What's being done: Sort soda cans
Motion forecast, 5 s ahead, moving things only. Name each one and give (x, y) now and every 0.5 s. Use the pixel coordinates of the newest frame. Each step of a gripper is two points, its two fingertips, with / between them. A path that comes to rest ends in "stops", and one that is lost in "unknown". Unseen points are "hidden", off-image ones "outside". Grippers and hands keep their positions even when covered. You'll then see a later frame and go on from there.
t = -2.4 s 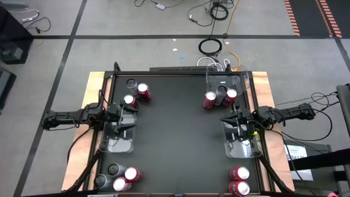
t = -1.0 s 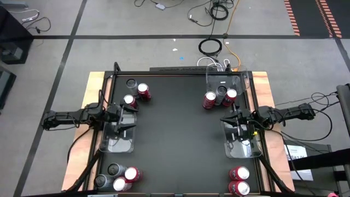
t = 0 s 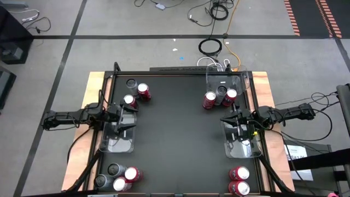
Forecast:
robot's left gripper: (139, 112)/(136, 126) (139, 112)/(136, 126) (139, 112)/(136, 126) (139, 112)/(136, 126) (139, 112)/(136, 126) (139, 112)/(136, 126) (139, 110)/(137, 124) (139, 110)/(137, 118) (136, 104)/(136, 111) (136, 105)/(138, 114) (136, 105)/(138, 115)
robot's right gripper: (220, 119)/(220, 119) (220, 119)/(220, 119) (227, 113)/(227, 113) (228, 104)/(228, 104) (224, 102)/(224, 102) (217, 97)/(217, 97) (213, 97)/(213, 97) (214, 93)/(214, 93) (214, 94)/(214, 94) (215, 98)/(215, 98) (228, 121)/(228, 121)

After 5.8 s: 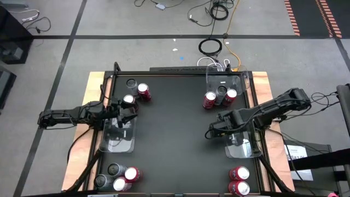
clear plastic container: (241, 135) (234, 135) (216, 136) (191, 132) (185, 125) (182, 123) stops
robot's left gripper: (136, 105)/(138, 115) (136, 105)/(138, 115) (136, 105)/(138, 115) (136, 105)/(138, 115) (136, 105)/(138, 115) (136, 105)/(138, 115) (136, 105)/(138, 115) (136, 105)/(138, 115) (136, 104)/(137, 113) (131, 99)/(134, 108) (130, 103)/(141, 107)
robot's right gripper: (219, 134)/(227, 132) (220, 137)/(221, 137) (205, 137)/(205, 137) (174, 134)/(174, 134) (169, 126)/(169, 126) (165, 125)/(168, 124) (164, 113)/(168, 112) (174, 112)/(177, 109) (185, 134)/(187, 130) (186, 140)/(188, 136) (210, 129)/(211, 126)

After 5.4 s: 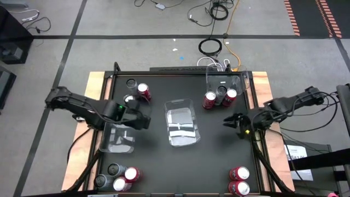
clear plastic container: (118, 129) (118, 129) (118, 129) (119, 130) (132, 130) (141, 127) (149, 124) (152, 122) stops
robot's left gripper: (135, 119)/(148, 122) (131, 125)/(144, 128) (132, 128)/(143, 130) (136, 133)/(141, 134) (148, 133)/(149, 133) (156, 128)/(156, 128) (164, 125)/(164, 125) (169, 122)/(169, 122) stops

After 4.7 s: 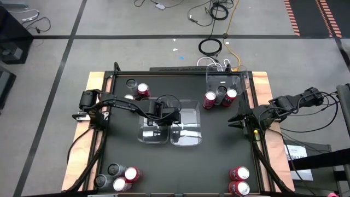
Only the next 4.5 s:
robot's left gripper: (169, 123)/(170, 123) (169, 124)/(170, 124) (168, 125)/(172, 125) (167, 129)/(172, 128) (171, 120)/(176, 119) (173, 116)/(177, 119) (177, 115)/(179, 120) (158, 105)/(159, 111) (149, 102)/(149, 108) (147, 106)/(146, 112)
robot's right gripper: (228, 126)/(228, 122) (228, 126)/(228, 122) (228, 126)/(228, 122) (228, 126)/(228, 122) (228, 126)/(228, 122) (228, 126)/(228, 122) (222, 125)/(222, 124) (222, 126)/(222, 126) (210, 125)/(210, 125) (198, 126)/(198, 126)

